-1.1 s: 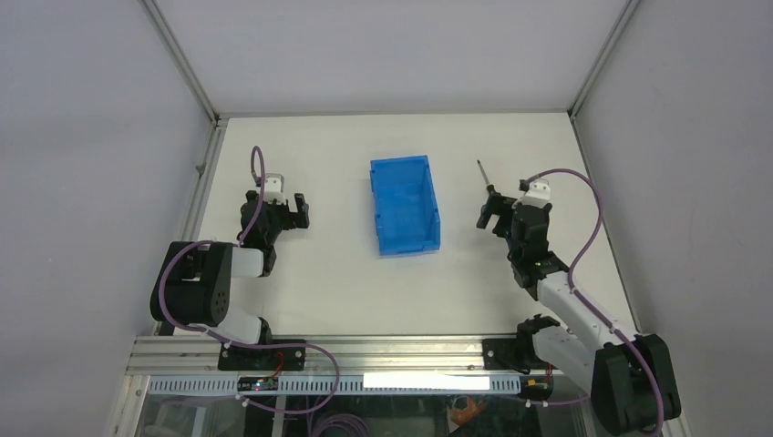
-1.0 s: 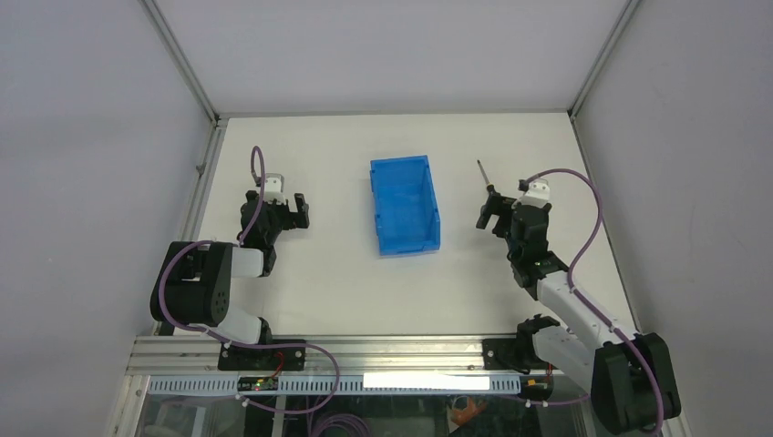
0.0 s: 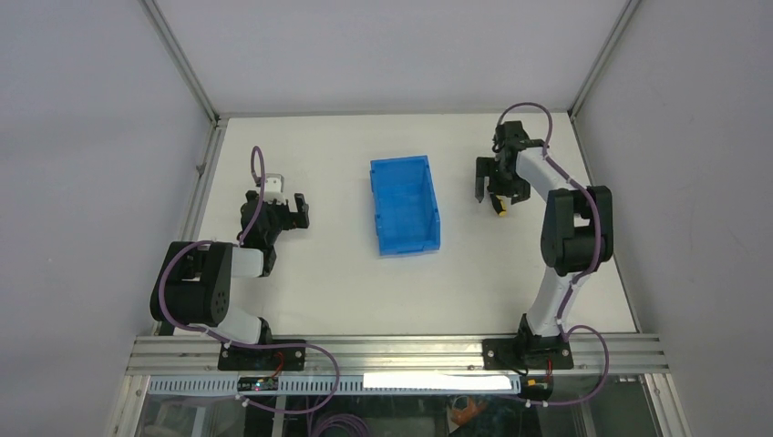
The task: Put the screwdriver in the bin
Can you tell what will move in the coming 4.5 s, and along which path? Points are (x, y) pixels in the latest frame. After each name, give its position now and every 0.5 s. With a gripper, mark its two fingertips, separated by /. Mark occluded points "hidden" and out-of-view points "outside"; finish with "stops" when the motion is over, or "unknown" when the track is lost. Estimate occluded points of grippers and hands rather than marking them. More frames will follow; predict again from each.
black and yellow screwdriver: (490, 188) (489, 188) (495, 178) (462, 159) (426, 176) (402, 207) (402, 215) stops
robot's right gripper: (481, 200)/(511, 202) (487, 204)/(501, 204) (494, 194)/(501, 195) (476, 170)/(486, 170) (418, 181)/(427, 180) (406, 224)/(414, 221) (405, 232)/(413, 230) (389, 211)/(408, 206) (470, 163)/(508, 168) unknown

